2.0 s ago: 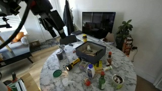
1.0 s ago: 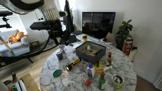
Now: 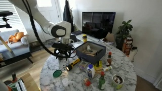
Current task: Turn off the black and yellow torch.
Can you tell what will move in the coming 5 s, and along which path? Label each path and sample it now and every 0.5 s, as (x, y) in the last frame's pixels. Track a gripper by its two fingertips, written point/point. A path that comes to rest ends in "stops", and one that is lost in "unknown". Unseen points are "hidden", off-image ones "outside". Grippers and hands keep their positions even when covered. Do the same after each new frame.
gripper: (66, 60)/(57, 59) (69, 60)/(60, 59) (71, 64)/(64, 62) (70, 64)/(68, 64) (71, 63)/(71, 63) (71, 63)/(71, 63) (72, 63)/(72, 63) stops

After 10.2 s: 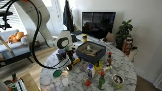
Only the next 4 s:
gripper: (73, 63)/(73, 63) (73, 64)/(73, 64) (73, 63)/(72, 63) (73, 64)/(73, 64) (73, 63)/(73, 63) (73, 61)/(71, 59) (72, 58)/(66, 56) (69, 54)/(61, 52) (66, 50)/(58, 48)

